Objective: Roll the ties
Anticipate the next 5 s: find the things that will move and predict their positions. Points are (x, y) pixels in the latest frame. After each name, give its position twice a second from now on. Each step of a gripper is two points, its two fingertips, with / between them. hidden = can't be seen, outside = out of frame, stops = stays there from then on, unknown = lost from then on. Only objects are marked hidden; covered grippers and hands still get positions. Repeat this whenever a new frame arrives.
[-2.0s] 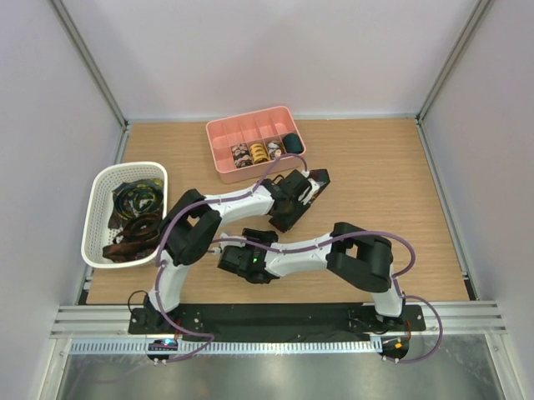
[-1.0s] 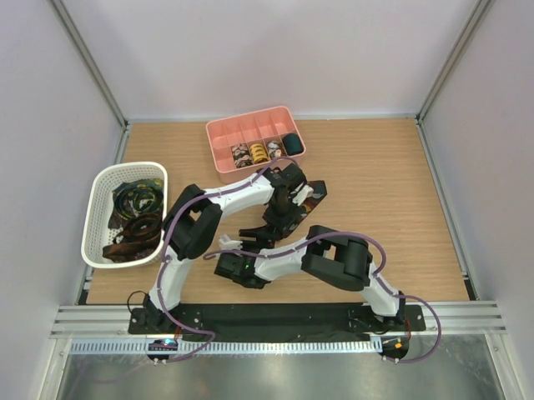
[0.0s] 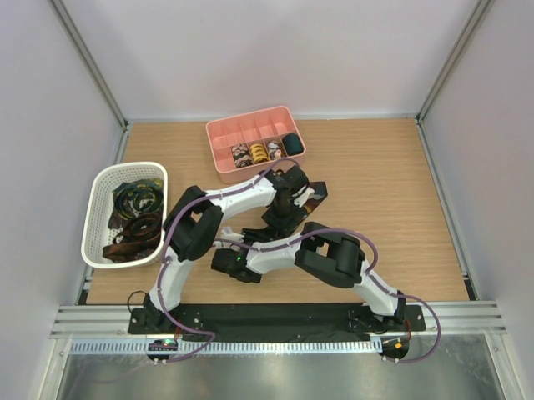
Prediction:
robot's left gripper: (274, 230)/(286, 239) (270, 225)/(289, 239) (256, 184)/(282, 196) (223, 183)/(252, 184) (222, 207)/(249, 207) (246, 216)/(268, 229) (266, 208)/(283, 229) (273, 212)/(288, 235) (276, 216)/(290, 238) (284, 222)/(291, 233) (284, 223)/(291, 233)
robot's right gripper: (275, 234)/(277, 227) (276, 235)/(278, 228) (272, 237)/(276, 230) (281, 234)/(288, 228) (281, 226)/(288, 223) stops

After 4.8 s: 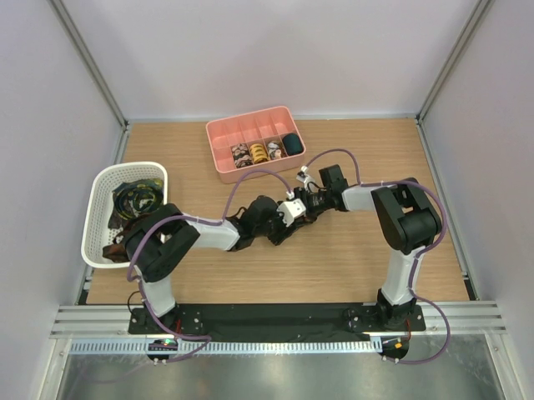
robot's right gripper: (281, 224)/(285, 226) (282, 225)/(290, 228) (285, 227)/(289, 228) (283, 227)/(287, 229) (282, 226)/(285, 228) (282, 226)/(286, 228) (282, 224)/(286, 226) (282, 222)/(286, 223) (288, 214)/(295, 215) (304, 209)/(310, 210) (313, 196)/(323, 198)

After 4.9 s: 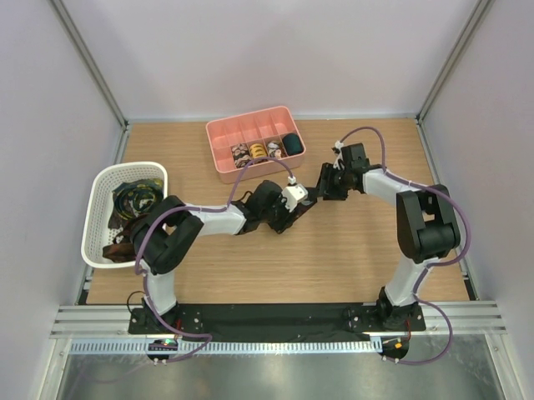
dark patterned tie: (296, 210) (297, 216) (299, 221) stops
robot's left gripper: (286, 217)/(292, 226) (287, 223)/(293, 232) (288, 225)/(294, 234) (288, 225)/(295, 233) (289, 226)/(296, 234) (289, 226)/(296, 234) (290, 227)/(297, 235) stops
robot's right gripper: (313, 196)/(323, 198) (310, 201)/(319, 201) (324, 207)/(324, 207) (329, 212)/(340, 213) (321, 222)/(332, 221) (282, 270)/(291, 260) (258, 258)/(264, 241) (272, 244)/(275, 228) (280, 242)/(281, 227) (284, 236)/(286, 223) (287, 235)/(289, 224)

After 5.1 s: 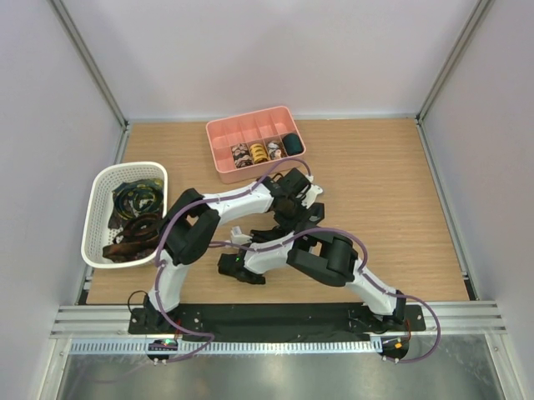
robot's left gripper: (290, 231)/(298, 238) (292, 231)/(299, 237) (290, 231)/(298, 238) (287, 233)/(295, 240) (286, 234)/(293, 241) (285, 234)/(292, 240) (283, 233)/(291, 239) (282, 236)/(290, 242) (275, 232)/(289, 245) (277, 213)/(292, 229) (251, 175)/(275, 189)

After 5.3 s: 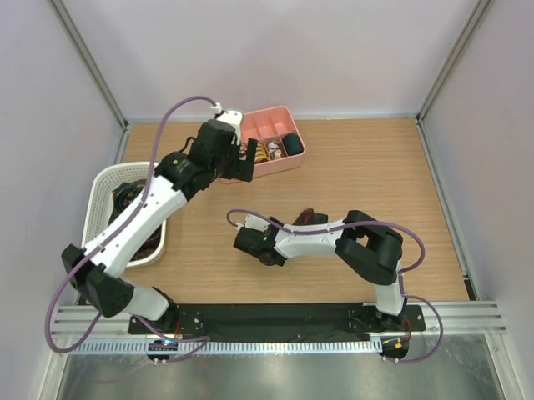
dark patterned tie: (305, 224) (301, 227) (299, 227) (295, 227) (296, 226) (299, 225) (304, 221) (306, 219) (323, 197) (325, 190) (332, 166)
pink divided tray: (256, 143) (256, 143) (256, 143) (256, 143) (256, 143) (256, 143) (256, 143) (256, 143) (259, 146) (291, 171) (293, 177)
robot's left gripper: (220, 161)/(252, 168) (191, 174)/(223, 170) (205, 210)/(232, 206) (248, 219)/(270, 232) (246, 211)/(270, 221) (221, 207)/(248, 208) (197, 176)/(219, 164) (212, 168)/(218, 166) (221, 166)/(221, 166) (246, 183)/(247, 183) (249, 191)/(250, 191)
robot's right gripper: (290, 242)/(296, 232) (289, 241)/(297, 233) (283, 235)/(292, 230) (281, 231)/(289, 229) (283, 231)/(291, 231) (287, 228)/(294, 229) (292, 222)/(299, 223) (293, 220)/(301, 220) (315, 195)/(323, 197) (323, 180)/(332, 183) (324, 174)/(333, 176)

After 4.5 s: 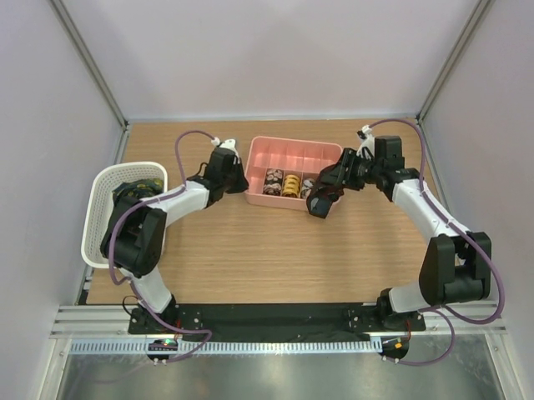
dark patterned tie: (325, 190) (332, 164) (334, 149) (312, 173) (294, 187) (281, 192) (272, 195) (263, 197) stops
robot's left gripper: (247, 184)/(248, 184) (249, 191)/(249, 191) (245, 194)/(245, 194) (247, 196)/(247, 196) (250, 199)/(251, 199) (250, 200)/(252, 199) (249, 199)/(251, 198) (238, 192)/(241, 190) (237, 193)/(240, 192) (234, 197)/(237, 196) (232, 198)/(236, 197)
robot's right gripper: (323, 180)/(332, 182) (325, 171)/(335, 173) (330, 149)/(341, 149) (300, 179)/(311, 177) (287, 186)/(298, 185) (265, 196)/(276, 194) (257, 193)/(269, 192) (253, 197)/(264, 196) (254, 200)/(265, 199) (254, 200)/(266, 199) (250, 198)/(266, 197)

